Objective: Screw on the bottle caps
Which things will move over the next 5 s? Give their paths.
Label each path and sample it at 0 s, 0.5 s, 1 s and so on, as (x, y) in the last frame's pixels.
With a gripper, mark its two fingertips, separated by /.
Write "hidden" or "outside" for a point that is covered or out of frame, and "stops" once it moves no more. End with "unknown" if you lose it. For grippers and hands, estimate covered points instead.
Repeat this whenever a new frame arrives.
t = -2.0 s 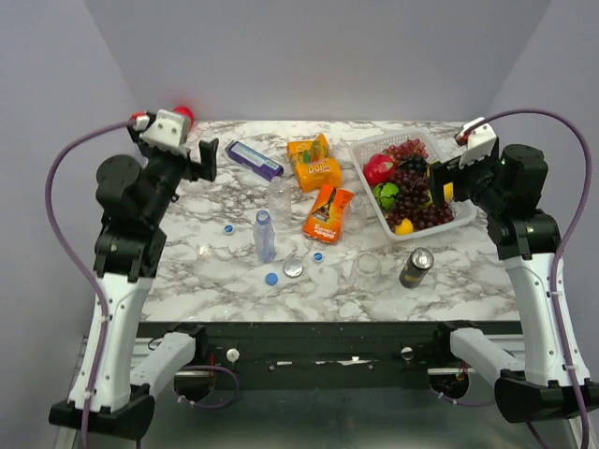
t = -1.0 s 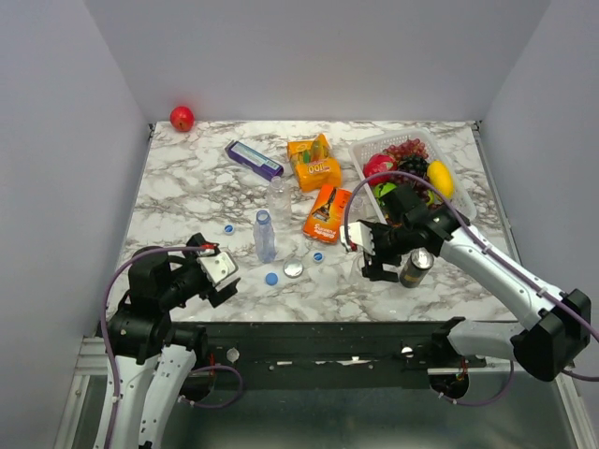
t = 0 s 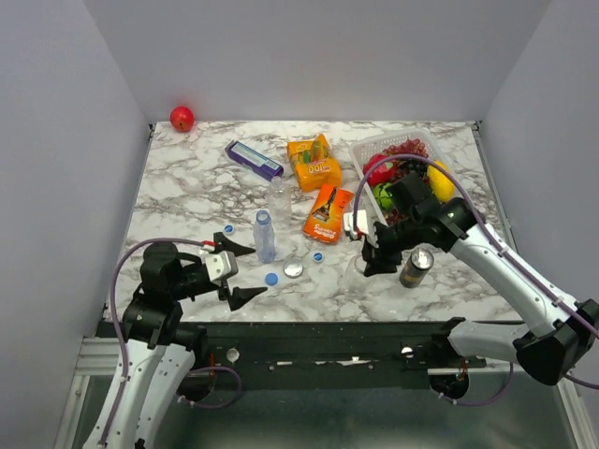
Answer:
clear wide-mouth jar: (359, 273) (344, 285) (338, 290) (333, 291) (329, 288) (315, 275) (227, 208) (170, 186) (162, 189) (164, 190) (168, 192)
robot's left gripper: (257, 252)/(268, 287) (320, 296)/(320, 332) (331, 282)/(337, 317) (336, 282)/(343, 316) (337, 286)/(342, 312) (324, 265)/(331, 295) (216, 188)/(245, 211) (165, 188)/(198, 193) (160, 194)/(192, 195) (162, 195)/(194, 196) (165, 195)/(196, 198)
robot's right gripper: (364, 271)/(363, 255) (349, 280)/(347, 263) (348, 287)/(345, 269) (342, 292)/(336, 274) (339, 293)/(333, 275) (337, 247)/(336, 215) (319, 237)/(321, 211) (301, 276)/(298, 251) (295, 279)/(296, 253) (291, 281)/(294, 256) (291, 280)/(293, 259)

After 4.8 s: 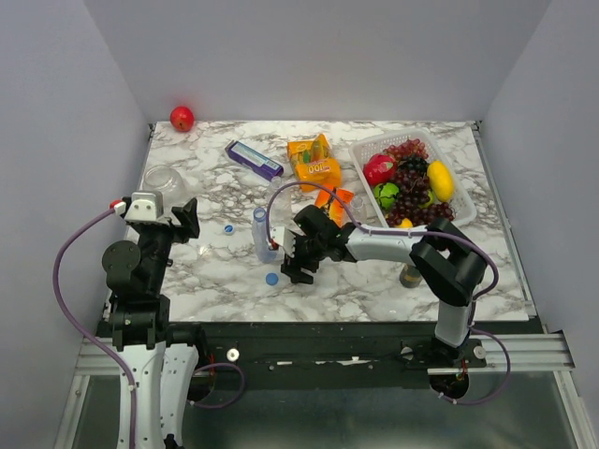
clear wide-mouth jar: (166, 191) (180, 197) (244, 230) (285, 255) (315, 274) stops
silver metal lid: hidden (298, 269) (328, 271) (331, 266) (329, 262) (316, 269) stops
robot's left gripper: (163, 195)/(195, 197) (174, 197)/(204, 202) (244, 223)/(261, 244) (306, 269)/(312, 295) (323, 266)/(328, 294) stops
robot's right gripper: (292, 281)/(294, 258) (296, 281)/(298, 264) (329, 282)/(328, 261) (344, 262)/(341, 237) (332, 270)/(328, 248) (320, 280)/(314, 258) (319, 282)/(312, 261) (318, 282)/(312, 260) (324, 288)/(317, 254) (320, 277)/(312, 238) (326, 290)/(312, 252)

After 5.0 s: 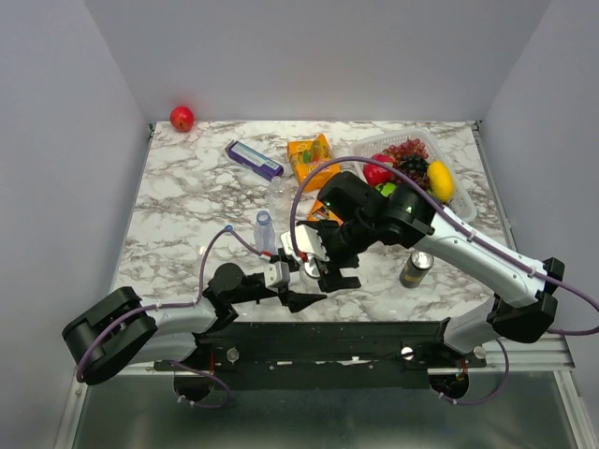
clear wide-mouth jar: (314, 275) (312, 272) (312, 269) (314, 270) (314, 270) (308, 261) (307, 258) (312, 264) (314, 270) (317, 274) (316, 277)
silver metal lid: (314, 269) (314, 267) (314, 259) (316, 261) (316, 262) (311, 251) (310, 246) (314, 252) (318, 261) (320, 268) (319, 271)
robot's left gripper: (323, 267)/(328, 294) (320, 264)/(325, 291) (317, 260)/(324, 287) (321, 263)/(326, 290) (321, 263)/(326, 290) (318, 259)/(324, 285) (312, 251)/(321, 276) (317, 259)/(324, 285) (320, 262)/(326, 289) (321, 267)/(325, 294) (318, 270)/(322, 297)
robot's right gripper: (326, 290)/(312, 252) (333, 291)/(320, 254) (347, 284)/(338, 244) (320, 282)/(305, 245) (323, 289)/(307, 253) (337, 288)/(326, 250) (360, 300)/(351, 263) (321, 249)/(319, 224) (314, 258)/(310, 234) (311, 264)/(308, 241) (314, 267)/(311, 244)

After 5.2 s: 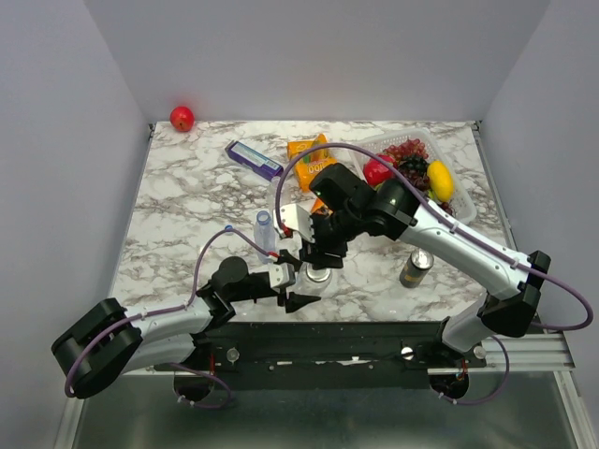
clear wide-mouth jar: (314, 278) (314, 279) (313, 277) (313, 277) (313, 277) (311, 277) (310, 278) (306, 271) (305, 264) (306, 260) (307, 257)
silver metal lid: (318, 272) (318, 274) (316, 271) (318, 270) (317, 271) (316, 271) (315, 271) (312, 261) (310, 253) (310, 248) (310, 244)
robot's left gripper: (317, 270)/(322, 297) (317, 271)/(321, 299) (317, 268)/(322, 296) (318, 268)/(323, 296) (318, 268)/(323, 296) (318, 268)/(323, 295) (316, 270)/(321, 297) (308, 263)/(316, 289) (304, 257)/(316, 281) (305, 257)/(317, 281) (308, 252)/(320, 276)
robot's right gripper: (314, 265)/(312, 242) (317, 265)/(315, 242) (318, 256)/(315, 224) (332, 279)/(318, 242) (329, 285)/(312, 251) (326, 285)/(311, 257) (321, 285)/(313, 263) (312, 273)/(312, 252) (306, 260)/(312, 243) (306, 260)/(314, 241) (314, 268)/(324, 238)

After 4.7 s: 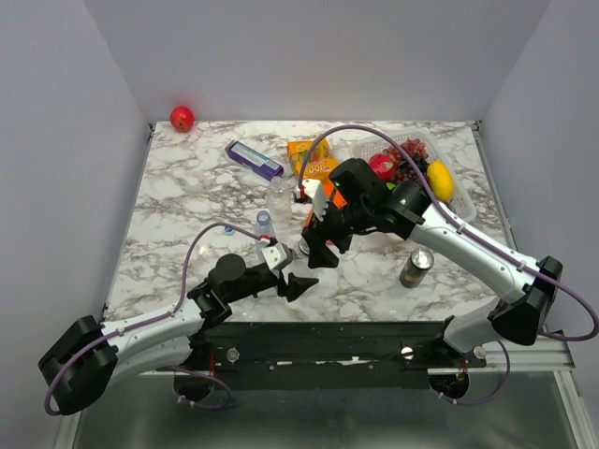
clear wide-mouth jar: (306, 258) (307, 256) (310, 262) (313, 267) (312, 269) (308, 262) (306, 259) (312, 264) (312, 264) (310, 258) (309, 255)
silver metal lid: (310, 246) (310, 243) (314, 249) (316, 255) (316, 258) (311, 251) (309, 246) (315, 251) (317, 252) (313, 246) (312, 243)
robot's left gripper: (307, 255)/(319, 278) (309, 252)/(321, 276) (316, 258)/(324, 284) (317, 261)/(325, 288) (318, 262)/(325, 289) (315, 258)/(322, 284) (310, 251)/(319, 276) (317, 259)/(324, 285) (319, 260)/(325, 286) (312, 253)/(320, 276) (311, 250)/(320, 274)
robot's right gripper: (309, 265)/(318, 241) (327, 263)/(334, 230) (325, 260)/(317, 221) (326, 279)/(310, 241) (326, 284)/(309, 248) (331, 280)/(316, 243) (358, 291)/(345, 254) (329, 266)/(316, 228) (328, 280)/(310, 245) (336, 282)/(320, 246) (333, 280)/(319, 243)

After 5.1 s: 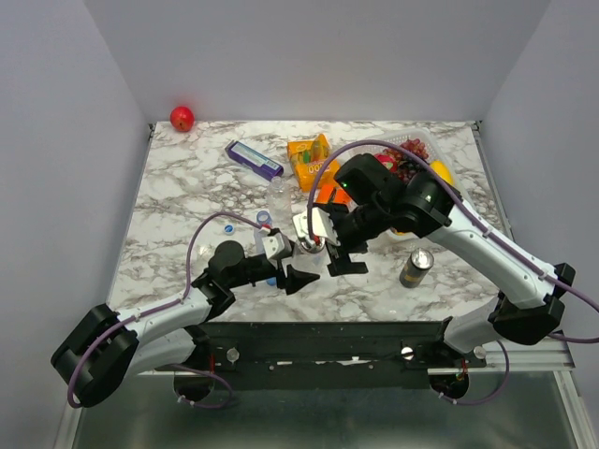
clear wide-mouth jar: (309, 254) (311, 257) (310, 261) (307, 258) (306, 257) (305, 255) (305, 245) (316, 254) stops
silver metal lid: (312, 242) (314, 246) (314, 250) (311, 247) hidden hidden (309, 228) (320, 241) (326, 250) stops
robot's left gripper: (312, 251)/(320, 275) (317, 253)/(324, 279) (318, 256)/(324, 281) (316, 253)/(323, 277) (316, 253)/(323, 276) (315, 250)/(322, 273) (310, 242)/(319, 264) (319, 251)/(325, 277) stops
robot's right gripper: (331, 274)/(318, 235) (325, 267)/(310, 229) (328, 274)/(311, 239) (327, 268)/(313, 232) (326, 267)/(314, 230) (330, 266)/(321, 228) (349, 280)/(340, 242) (343, 246)/(339, 203) (342, 268)/(322, 231) (337, 269)/(318, 238) (325, 259)/(318, 238)

